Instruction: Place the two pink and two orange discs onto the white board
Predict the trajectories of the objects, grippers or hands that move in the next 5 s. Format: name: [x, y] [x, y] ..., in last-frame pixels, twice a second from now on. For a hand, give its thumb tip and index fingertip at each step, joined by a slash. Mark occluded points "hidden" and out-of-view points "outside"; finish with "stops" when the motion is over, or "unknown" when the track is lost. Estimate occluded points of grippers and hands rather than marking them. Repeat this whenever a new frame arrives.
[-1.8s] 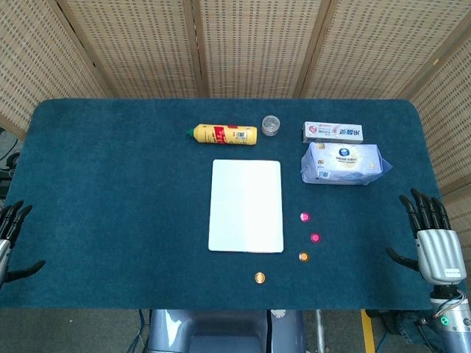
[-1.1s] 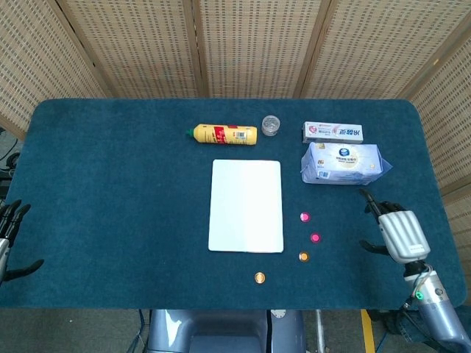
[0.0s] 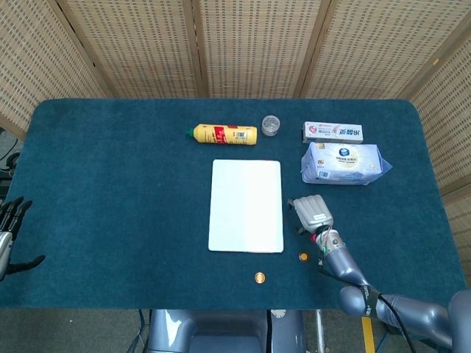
pink disc: hidden [305, 217] [305, 217] [305, 217] [305, 219] [288, 213] [252, 209] [236, 208] stops
right robot hand: [297, 231]/[290, 207] [300, 225]/[296, 207] [303, 224]/[300, 209] [305, 223]/[303, 211] [305, 225]/[304, 214] [290, 219]/[288, 207] [258, 215]/[249, 184] [261, 216]/[253, 187] [297, 230]/[291, 211] [315, 242]/[310, 225] [316, 243]/[312, 230]

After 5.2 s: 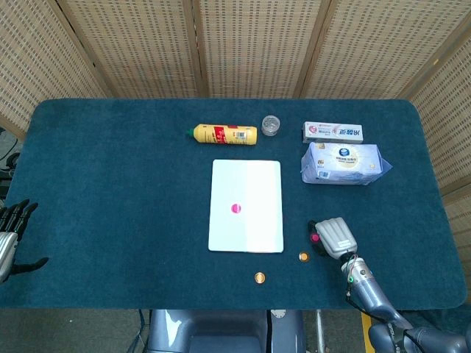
pink disc: [315, 238] [315, 238] [311, 235] [294, 223] [272, 205] [265, 201] stops
right robot hand: [315, 243]/[311, 231] [315, 243]/[312, 232] [312, 241]/[310, 230] [296, 230]/[293, 217] [273, 214]/[269, 198] [278, 223]/[272, 204] [296, 250]/[291, 232] [306, 263]/[301, 246] [304, 263]/[299, 247] stops

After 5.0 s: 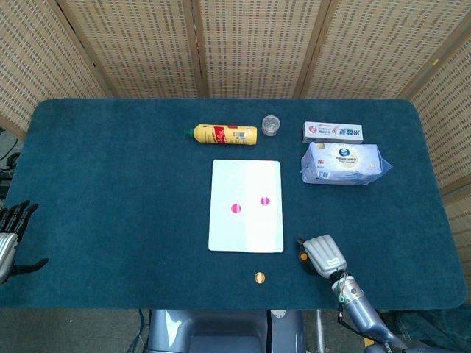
orange disc: [303, 257] [303, 257] [303, 257] [301, 255] [287, 243] [263, 227] [257, 222] stops
right robot hand: [302, 263]/[299, 249] [304, 263]/[302, 251] [305, 263]/[302, 251] [303, 261]/[301, 250] [291, 249]/[287, 236] [266, 234]/[262, 220] [263, 230]/[258, 215] [274, 246]/[268, 229] [282, 273]/[272, 255] [274, 284]/[265, 268] [267, 284]/[259, 269]

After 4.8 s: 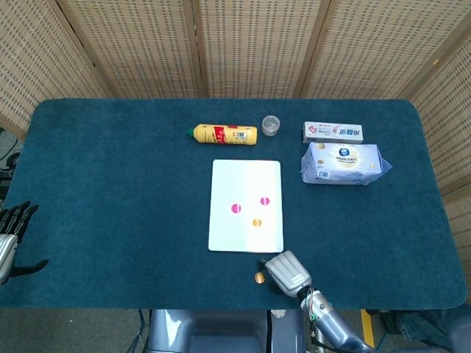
orange disc: [260, 277] [260, 277] [260, 277] [260, 279] [259, 277] [254, 266] [244, 248] hidden hidden hidden hidden
right robot hand: [269, 285]/[261, 268] [264, 284]/[256, 269] [262, 284]/[254, 270] [261, 285]/[254, 272] [260, 283]/[253, 270] [256, 273]/[248, 259] [245, 255]/[237, 241] [235, 243]/[226, 229] [229, 236]/[217, 222] stops

